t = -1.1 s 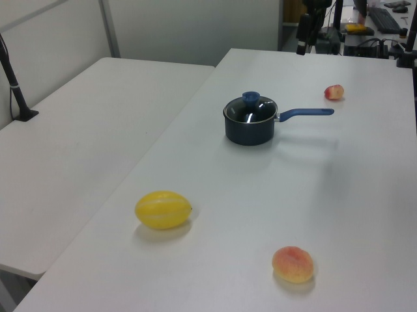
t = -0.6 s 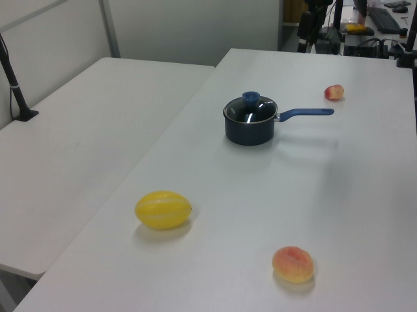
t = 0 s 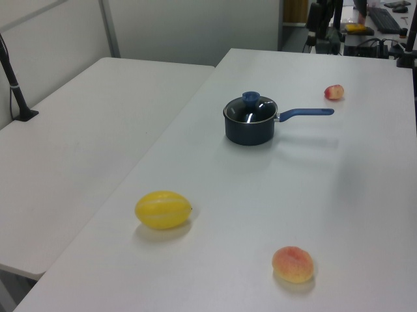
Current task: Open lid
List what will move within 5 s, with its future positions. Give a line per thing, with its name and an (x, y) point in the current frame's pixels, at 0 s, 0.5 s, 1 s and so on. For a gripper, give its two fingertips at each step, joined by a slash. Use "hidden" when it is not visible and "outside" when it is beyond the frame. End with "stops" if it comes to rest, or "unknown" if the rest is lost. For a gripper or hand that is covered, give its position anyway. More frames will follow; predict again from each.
gripper: (321, 36)/(311, 45) (325, 38)/(315, 47) (302, 49)/(291, 58) (284, 57)/(267, 64) (268, 65)/(251, 74) (262, 71)/(246, 83) (259, 84)/(244, 97) (257, 89)/(243, 103) (255, 90)/(242, 105) (253, 94)/(244, 104) (253, 94)/(244, 104)

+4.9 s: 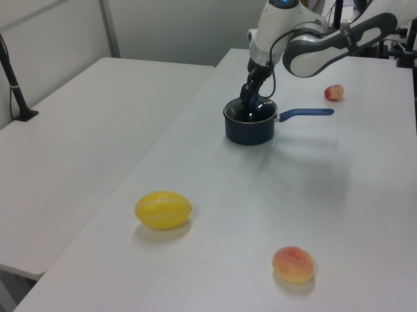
glass lid with blue knob: (250, 109) (250, 104) (260, 94) (286, 96) (321, 111) (342, 132) (341, 146) (331, 150) (328, 155) stops
gripper: (253, 94)/(244, 104) (252, 88)/(243, 98) (263, 77)/(253, 88) (282, 80)/(273, 92) (317, 90)/(314, 102) (337, 117)/(339, 130) (330, 132)/(332, 146) (324, 134)/(325, 147) (324, 138)/(325, 151) (329, 132)/(327, 151) (330, 95)/(325, 112)

